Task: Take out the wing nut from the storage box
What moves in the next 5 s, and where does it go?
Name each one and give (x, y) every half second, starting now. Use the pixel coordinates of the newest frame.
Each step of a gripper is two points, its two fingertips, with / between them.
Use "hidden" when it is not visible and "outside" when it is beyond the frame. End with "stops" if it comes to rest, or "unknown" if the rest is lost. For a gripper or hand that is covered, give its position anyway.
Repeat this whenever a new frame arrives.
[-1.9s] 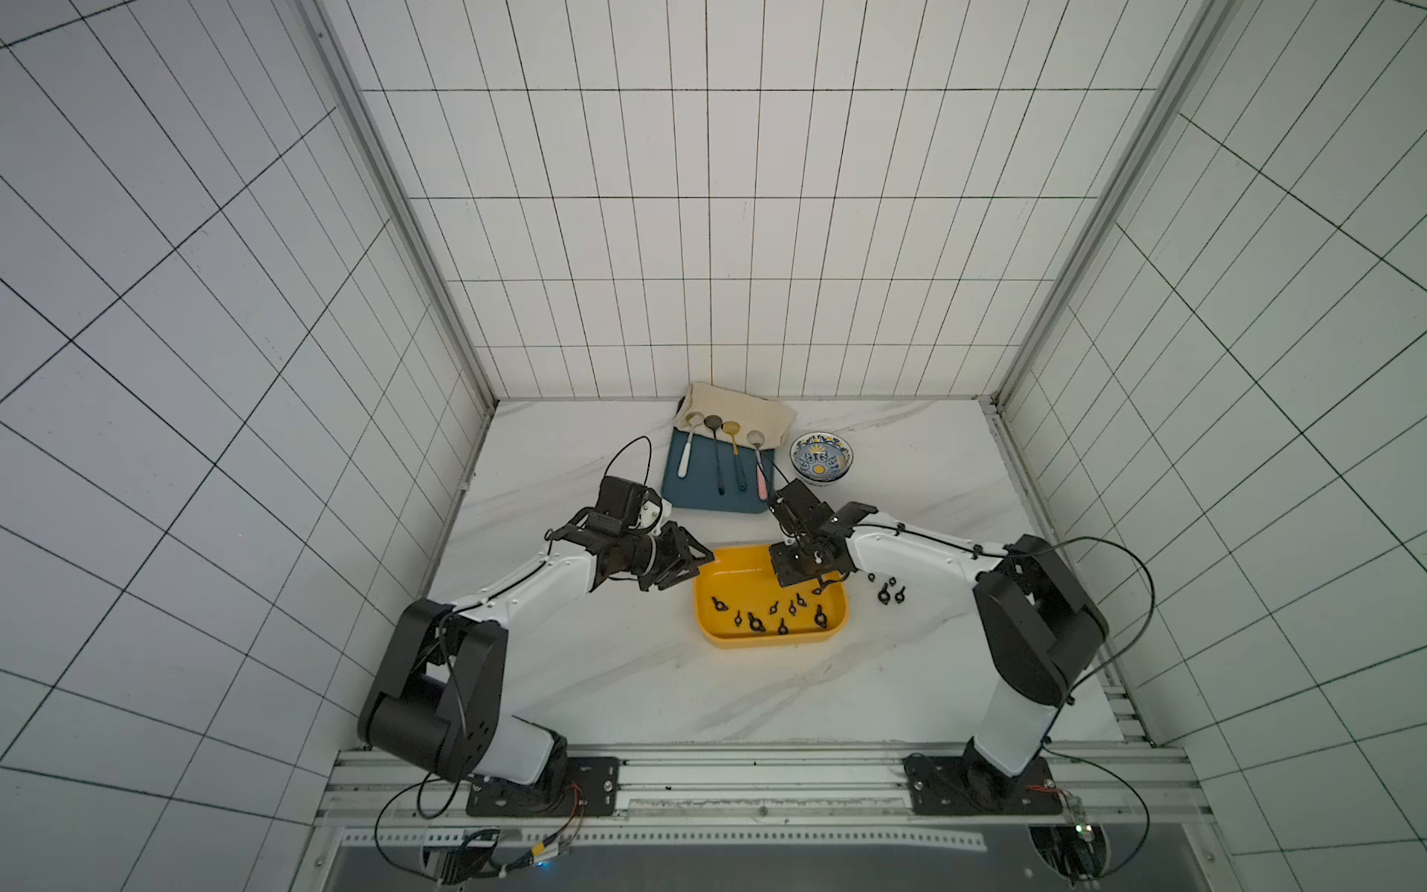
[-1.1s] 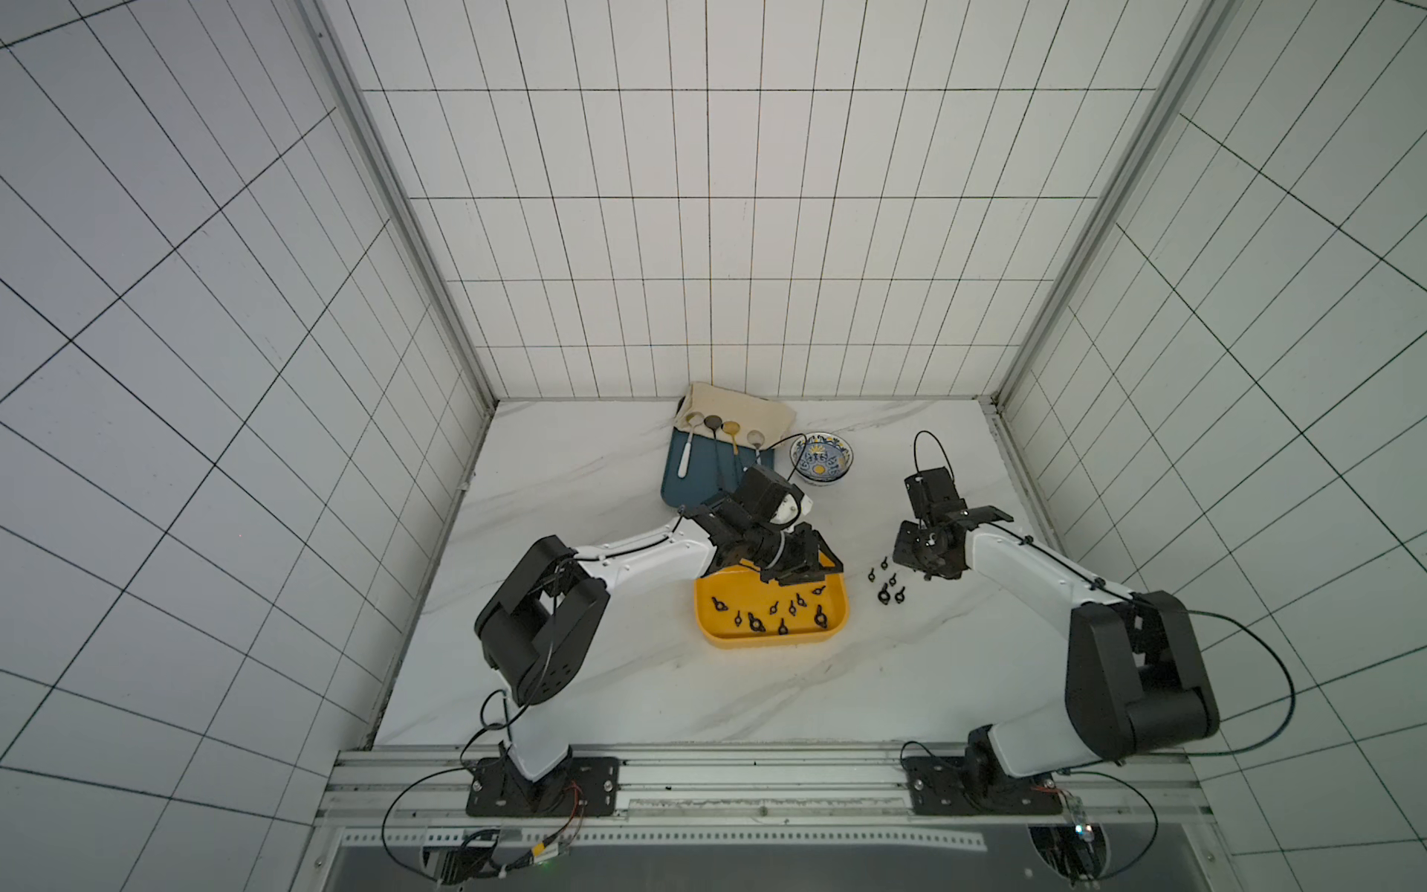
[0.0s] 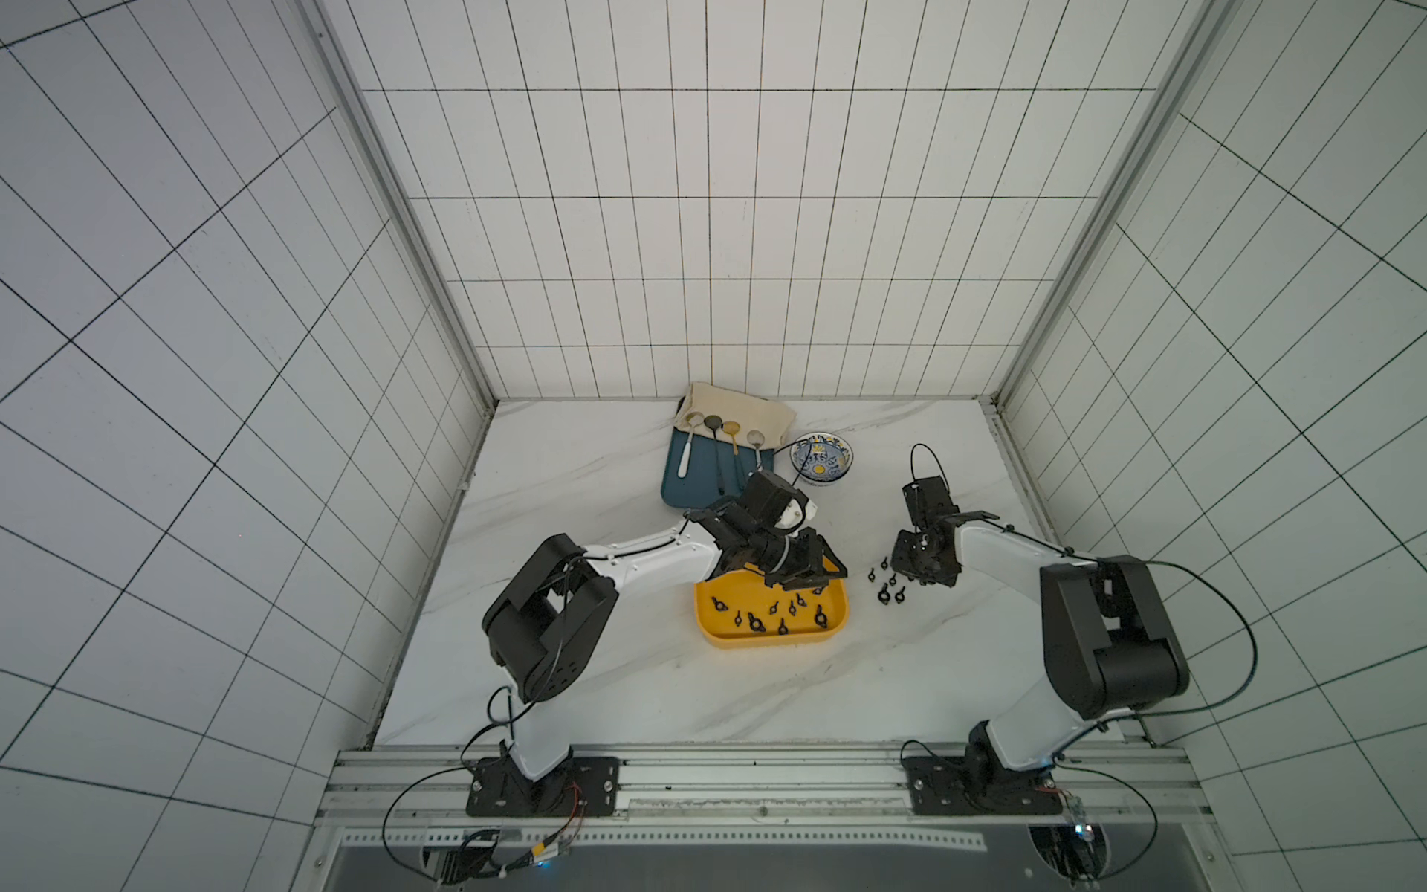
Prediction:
yellow storage box: (771, 593) (771, 593) (771, 593) (771, 593) (771, 593) (771, 593) (771, 593) (767, 602) (763, 611) (757, 615) (745, 612)
small black wing nut: (738, 618) (738, 618) (738, 618) (738, 618) (738, 618) (738, 618) (738, 618) (746, 632) (758, 648) stops
robot's left gripper: (829, 580)/(846, 574) (797, 556)/(813, 548) (719, 544)/(731, 531) (674, 563)/(685, 548) (680, 517)/(680, 517) (719, 524)/(719, 524) (731, 534)/(731, 534) (724, 562)/(724, 562) (721, 599)/(721, 599) (708, 629)/(708, 629) (693, 648)/(693, 648)
robot's right gripper: (911, 568)/(916, 569) (907, 560)/(918, 563) (805, 564)/(815, 563) (738, 577)/(749, 571) (836, 554)/(836, 554) (853, 657)/(853, 657) (831, 657)/(832, 657) (842, 647)/(842, 647) (849, 635)/(849, 635) (828, 604)/(829, 604) (801, 576)/(801, 576)

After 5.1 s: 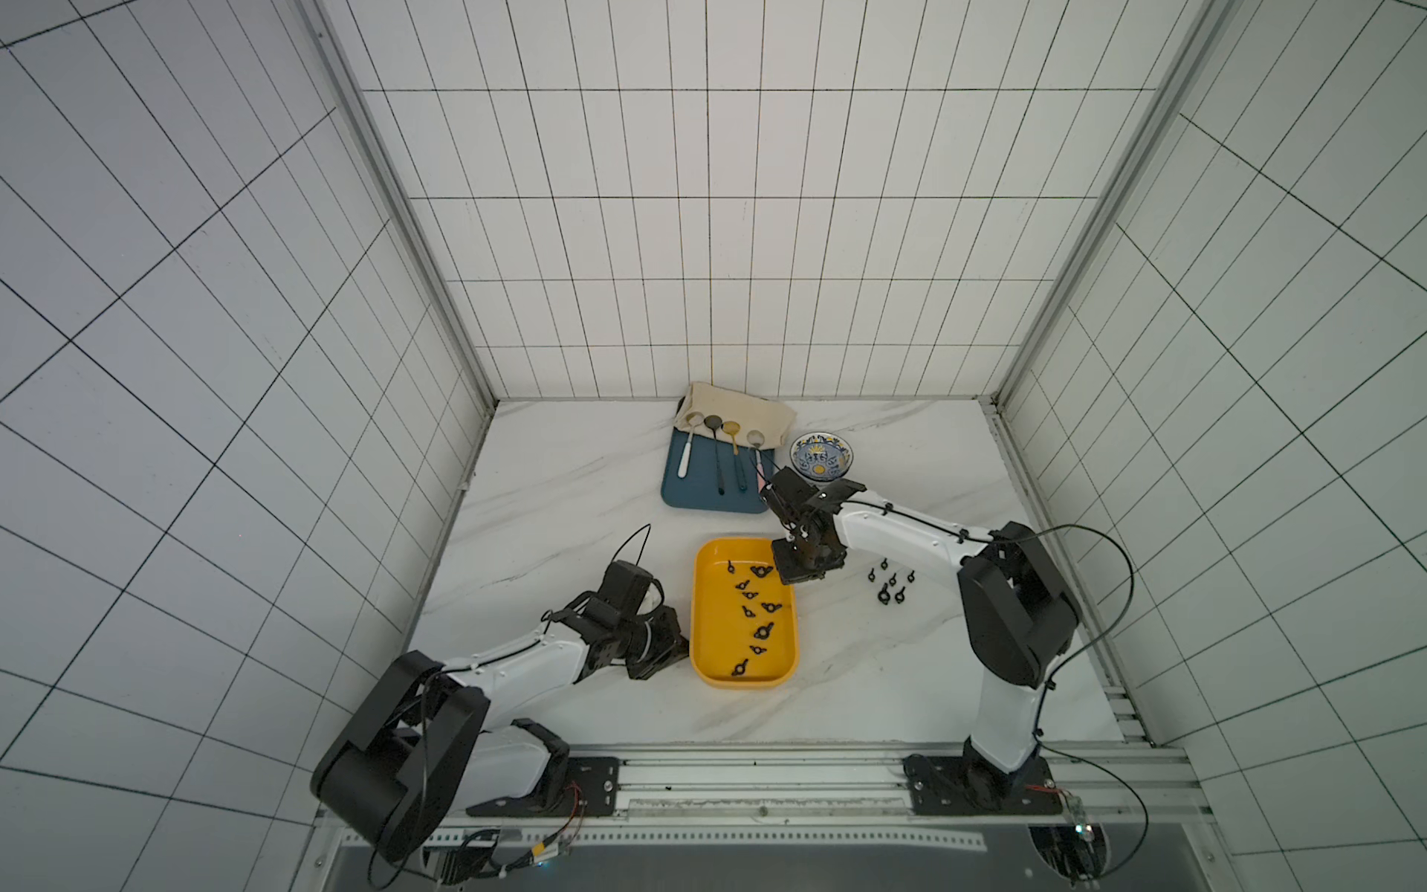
small black wing nut: (758, 651) (758, 647) (765, 644) (780, 631) stops
robot's left gripper: (692, 650)/(692, 650) (698, 668)/(698, 668) (714, 682)/(714, 682) (723, 680)/(723, 680) (677, 663)/(680, 661) (654, 587)/(664, 580) (664, 586)/(675, 580) (667, 584)/(677, 578) (668, 583)/(678, 577) (668, 584)/(678, 578) (684, 575)/(694, 569)
robot's right gripper: (797, 574)/(797, 574) (775, 558)/(775, 558) (761, 543)/(761, 543) (764, 536)/(765, 536) (786, 543)/(793, 540) (765, 602)/(777, 600) (767, 604)/(780, 604) (769, 605)/(783, 605) (771, 604)/(781, 605) (778, 600)/(781, 600) (782, 576)/(784, 576)

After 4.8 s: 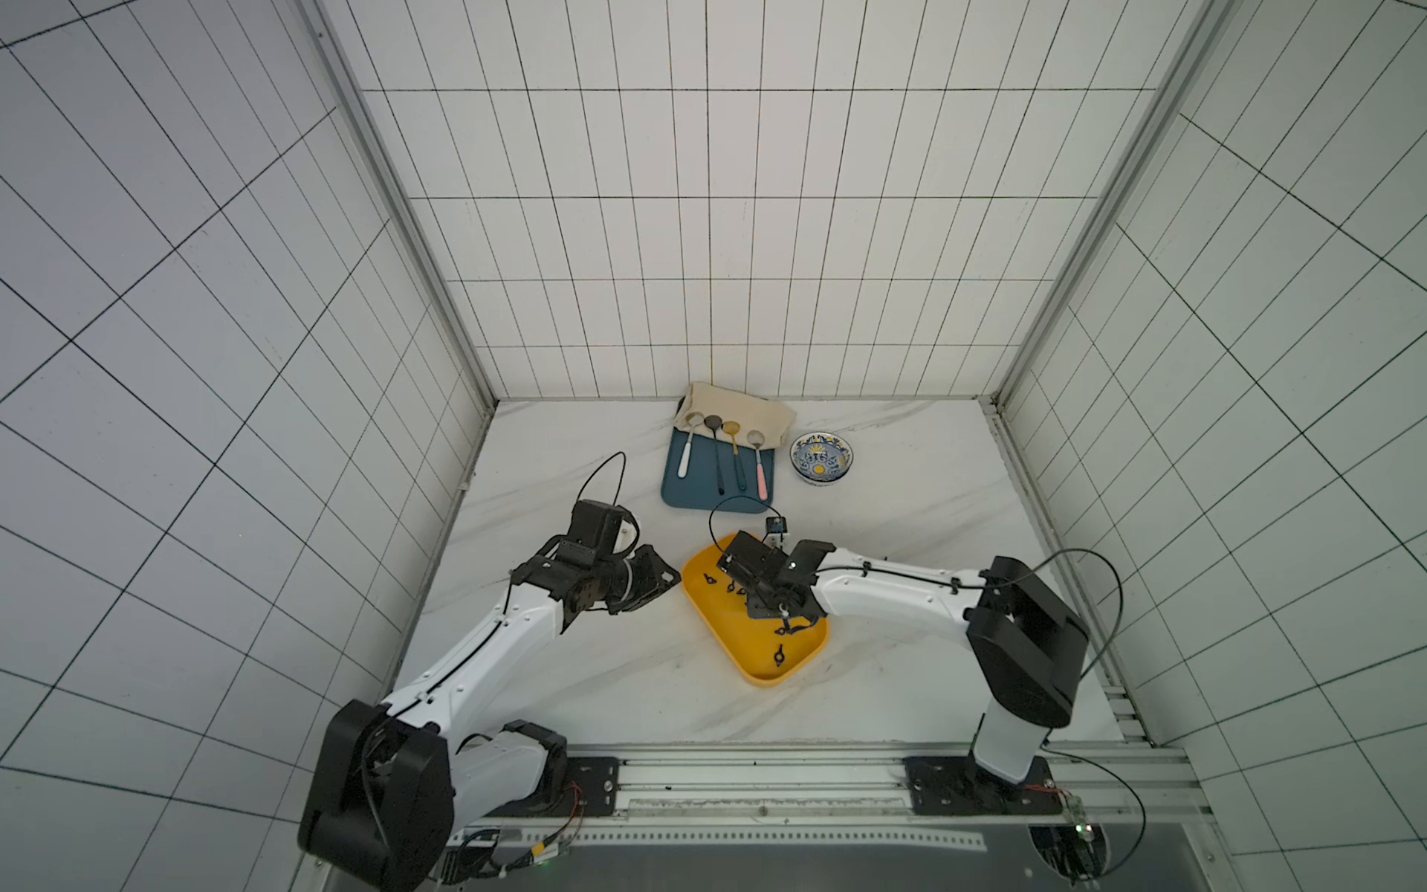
robot's left gripper: (669, 584)/(679, 578) (764, 544)/(776, 538) (819, 546)/(830, 539) (818, 546)/(829, 539) (811, 548)/(823, 541) (753, 529)/(763, 519) (671, 560)/(681, 548) (659, 568)/(669, 555) stops
robot's right gripper: (775, 595)/(777, 595) (850, 550)/(852, 550) (876, 549)/(878, 549) (863, 553)/(866, 553) (858, 552)/(866, 553) (819, 529)/(830, 529) (750, 591)/(760, 586) (744, 601)/(758, 594) (750, 603)/(763, 596) (747, 609)/(759, 602) (749, 610)/(756, 606)

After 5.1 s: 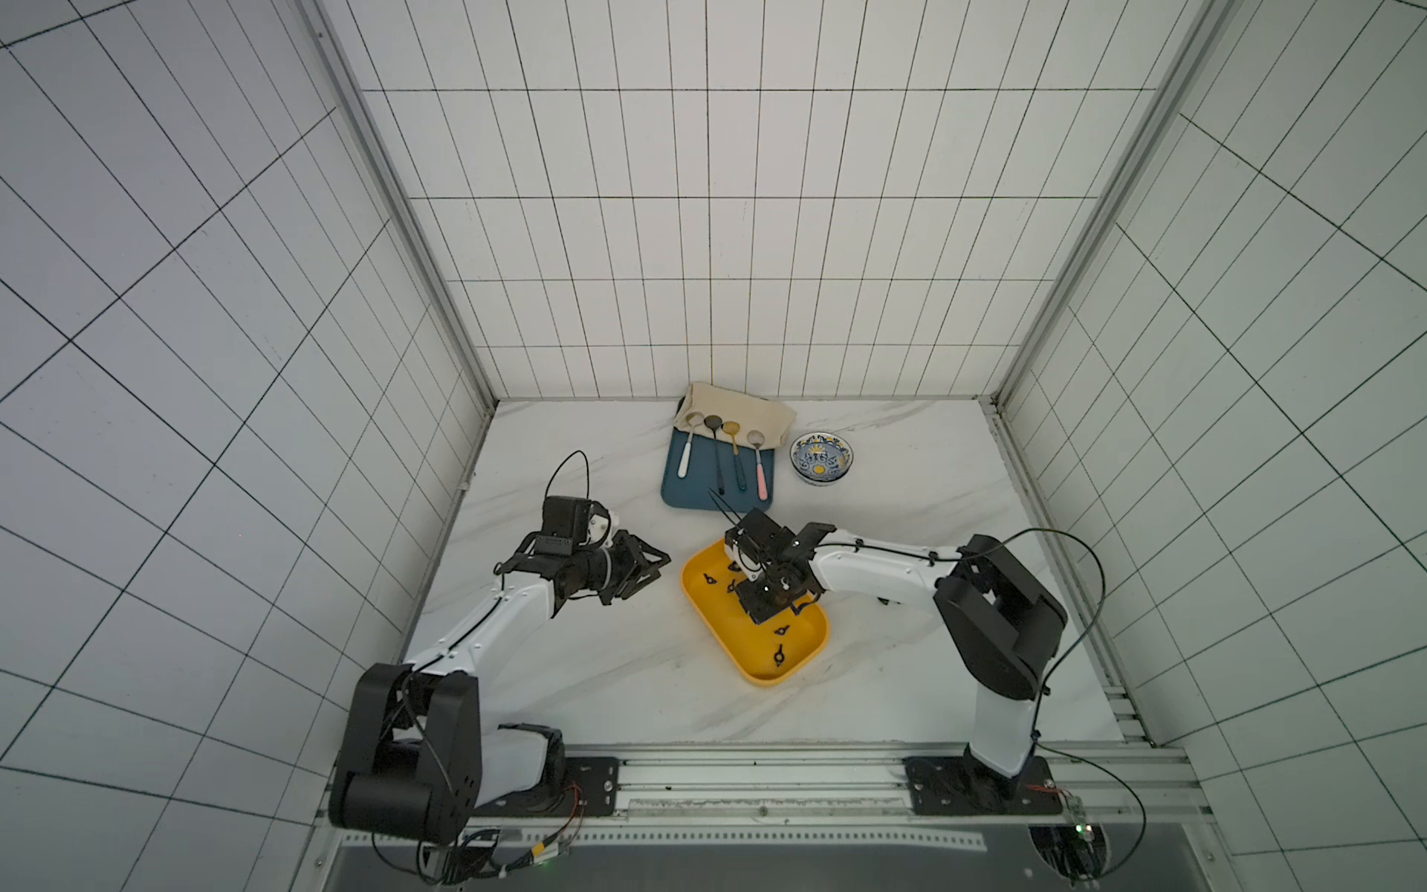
robot's left gripper: (659, 572)/(668, 559) (659, 572)/(669, 560) (732, 554)/(745, 546) (795, 577)/(808, 571) (797, 573)/(811, 567) (797, 573)/(811, 566) (770, 560)/(783, 553) (760, 514)/(760, 514) (789, 538)/(789, 538) (781, 537)/(781, 537) (773, 545)/(773, 545)
robot's right gripper: (751, 608)/(755, 606) (755, 605)/(756, 605) (824, 568)/(825, 568) (860, 600)/(861, 600) (863, 601)/(864, 601) (860, 601)/(866, 601) (860, 596)/(870, 596) (833, 622)/(833, 622) (753, 680)/(754, 680) (733, 688)/(733, 688) (745, 675)/(745, 675)

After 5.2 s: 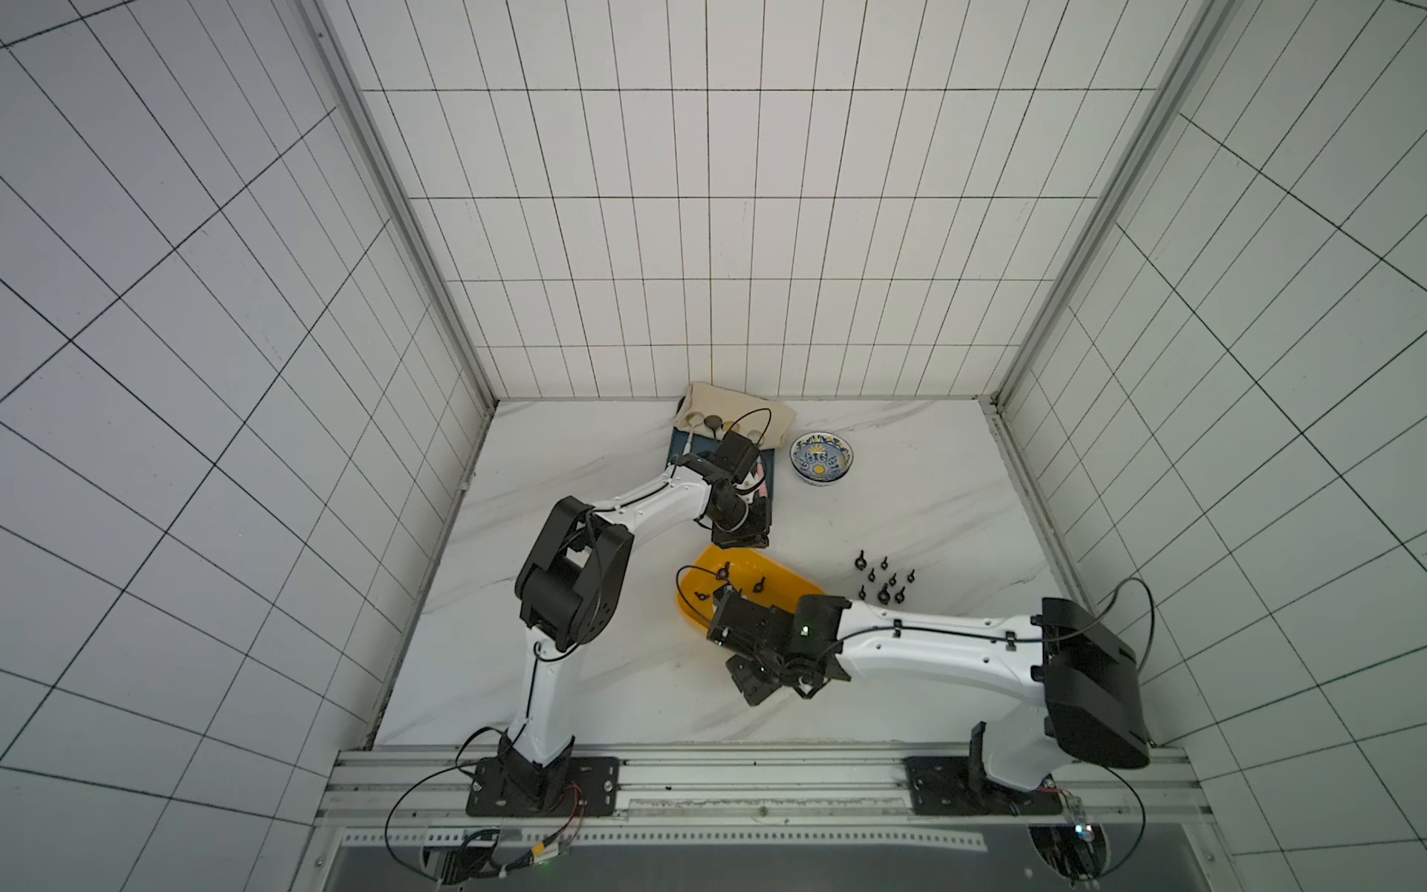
robot's left gripper: (767, 544)/(767, 544) (742, 547)/(742, 547) (717, 556)/(717, 556) (687, 547)/(687, 547) (647, 529)/(647, 529) (645, 553)/(645, 553) (638, 574)/(639, 573) (632, 570)/(650, 557) (644, 570)/(661, 556) stops
robot's right gripper: (750, 670)/(750, 670) (770, 664)/(770, 664) (810, 634)/(810, 634) (820, 711)/(820, 710) (819, 692)/(819, 691) (828, 667)/(828, 666) (816, 607)/(823, 605) (767, 591)/(780, 588) (758, 585)/(772, 584) (762, 594)/(775, 594) (767, 596)/(768, 596)

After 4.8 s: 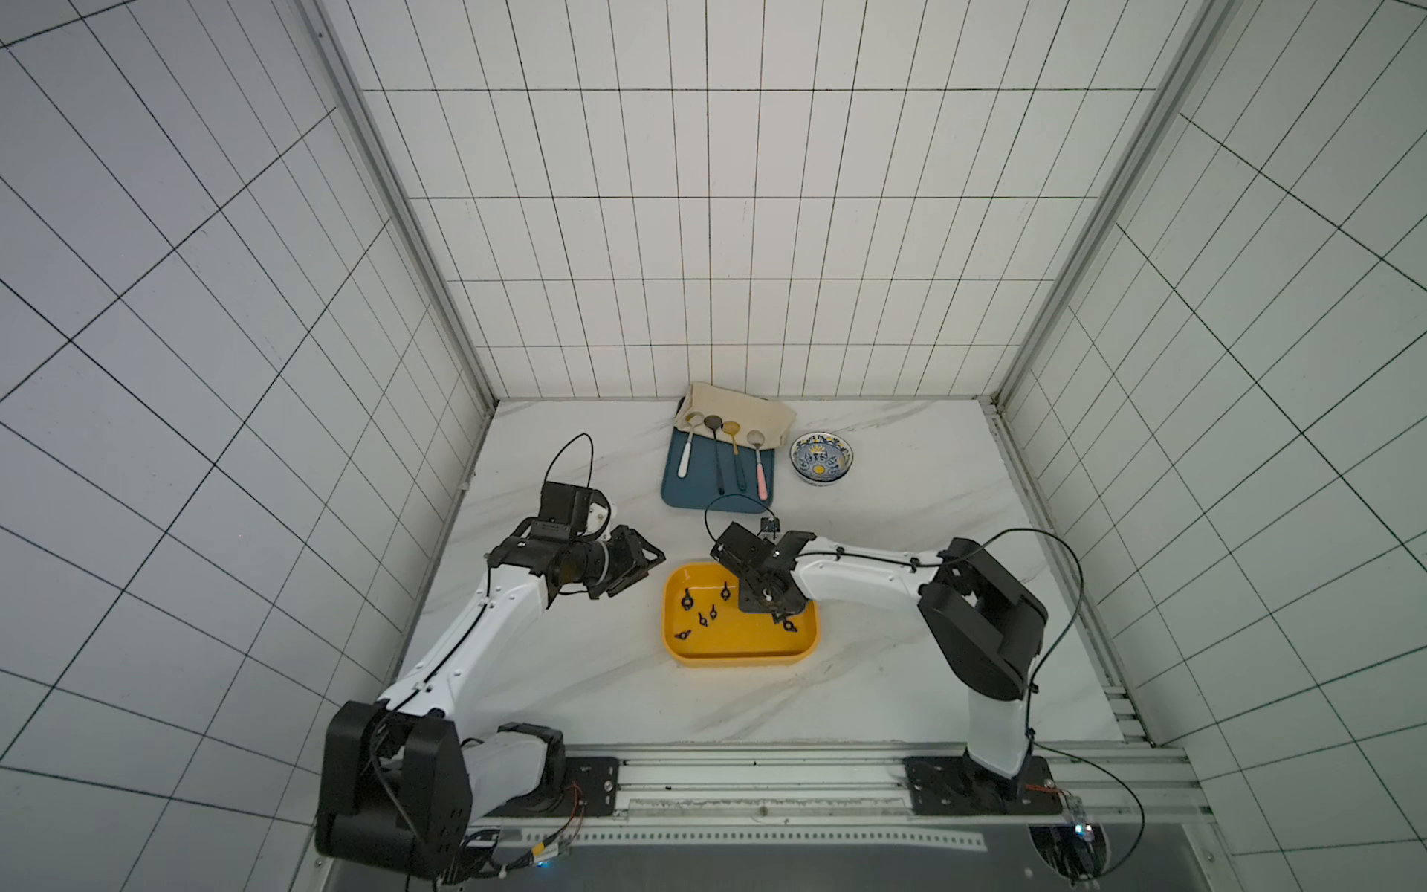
robot's left gripper: (647, 570)/(663, 557) (647, 570)/(662, 557) (733, 527)/(748, 518) (774, 521)/(786, 511) (777, 523)/(788, 514) (783, 543)/(795, 533) (762, 540)/(775, 530) (647, 567)/(660, 554) (644, 582)/(657, 569) stops
robot's right gripper: (766, 596)/(769, 596) (769, 592)/(770, 592) (828, 537)/(828, 537) (852, 545)/(853, 545) (846, 553)/(846, 553) (843, 553)/(846, 554) (844, 550)/(852, 550) (741, 567)/(753, 565) (723, 575)/(737, 574) (717, 582)/(731, 581) (719, 582)/(722, 581)

